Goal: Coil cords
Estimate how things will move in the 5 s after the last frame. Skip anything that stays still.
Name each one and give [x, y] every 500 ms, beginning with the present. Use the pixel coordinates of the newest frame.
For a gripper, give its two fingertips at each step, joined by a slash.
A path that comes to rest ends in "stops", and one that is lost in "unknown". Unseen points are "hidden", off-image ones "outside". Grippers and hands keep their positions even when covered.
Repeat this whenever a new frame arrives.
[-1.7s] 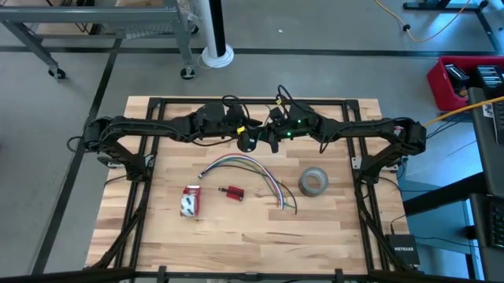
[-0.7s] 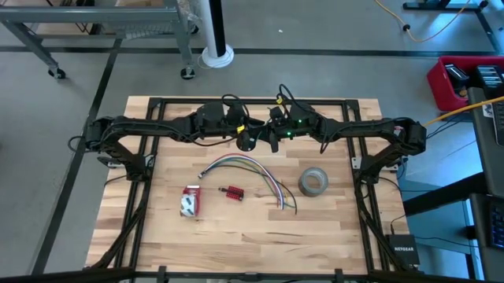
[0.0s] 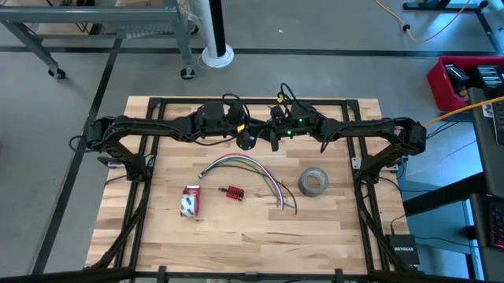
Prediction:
black spool of green wire: [246, 141] [247, 144] [255, 152] [274, 165] [275, 149] [281, 150] [282, 154] [281, 154] [281, 154] [278, 153] [275, 151]
robot's left gripper: [266, 124]/[267, 126] [266, 123]/[266, 123] [262, 113]/[262, 113] [251, 140]/[251, 142] [256, 137]/[256, 138] [263, 140]/[263, 142] [269, 122]/[270, 131] [272, 106]/[275, 115] [277, 111]/[279, 120] [276, 107]/[278, 116] [277, 112]/[277, 113]
robot's right gripper: [249, 134]/[249, 134] [250, 134]/[250, 134] [253, 140]/[253, 140] [276, 165]/[276, 164] [275, 128]/[275, 128] [285, 141]/[285, 141] [283, 147]/[283, 147] [282, 147]/[282, 147] [282, 146]/[282, 146] [279, 145]/[279, 145] [277, 144]/[277, 144]

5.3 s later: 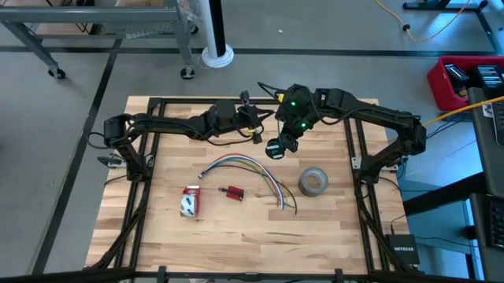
black spool of green wire: [275, 149] [270, 135] [264, 123] [261, 116] [262, 117] [257, 120] [252, 123] [255, 127] [259, 131] [260, 137] [259, 143]
robot's left gripper: [273, 112]/[274, 112] [254, 109]/[254, 109] [250, 126]/[250, 126] [245, 121]/[245, 121] [244, 129]/[244, 129] [259, 138]/[259, 138] [260, 136]/[260, 136] [259, 129]/[259, 129] [258, 126]/[258, 126] [255, 130]/[255, 130] [249, 138]/[249, 138]
robot's right gripper: [277, 143]/[277, 143] [274, 130]/[274, 130] [265, 111]/[265, 111] [267, 109]/[267, 109] [266, 108]/[266, 108] [260, 108]/[260, 108] [253, 117]/[253, 117] [256, 122]/[256, 122] [262, 126]/[262, 126] [263, 133]/[263, 133] [261, 138]/[261, 138]

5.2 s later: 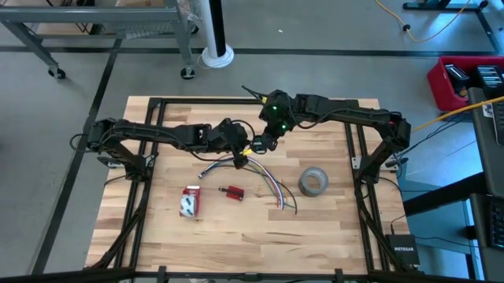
black spool of green wire: [259, 145] [254, 148] [247, 156] [247, 153] stops
robot's left gripper: [250, 142]/[250, 142] [247, 145]/[247, 145] [239, 151]/[239, 151] stops
robot's right gripper: [261, 139]/[261, 139] [255, 141]/[255, 141] [246, 151]/[246, 151] [243, 146]/[243, 146] [243, 148]/[243, 148] [242, 138]/[242, 138] stops

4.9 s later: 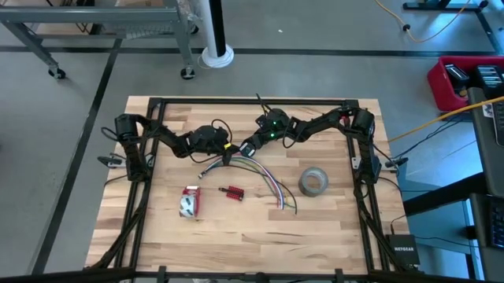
robot's left gripper: [242, 152]/[242, 152] [242, 151]/[242, 151] [241, 153]/[242, 155] [240, 156]/[241, 158] [247, 153]/[247, 153] [229, 146]/[229, 146] [208, 145]/[208, 145] [205, 157]/[205, 157] [204, 164]/[204, 164] [204, 160]/[204, 160] [201, 164]/[201, 164]

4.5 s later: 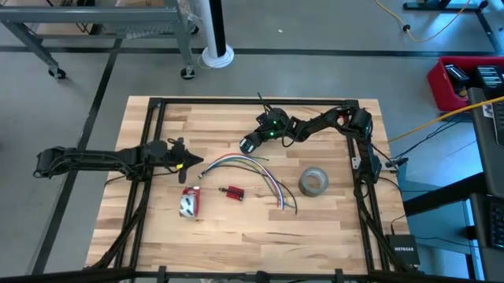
black spool of green wire: [247, 145] [247, 145] [247, 145] [247, 145] [247, 145] [247, 145] [248, 147] [254, 138] stops
robot's left gripper: [204, 160]/[204, 160] [201, 164]/[201, 164] [197, 155]/[197, 155] stops
robot's right gripper: [245, 139]/[245, 139] [245, 139]/[245, 139] [244, 139]/[245, 139] [244, 139]/[245, 139] [244, 139]/[245, 139] [244, 139]/[245, 139] [244, 138]/[247, 136] [248, 135]/[251, 132] [267, 151]/[268, 147] [288, 162]/[288, 156] [299, 162]/[299, 157]

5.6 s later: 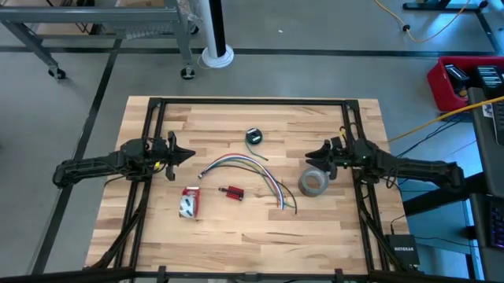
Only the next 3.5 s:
robot's right gripper: [305, 161]/[305, 156] [310, 157]/[309, 153] [311, 151]/[311, 146] stops

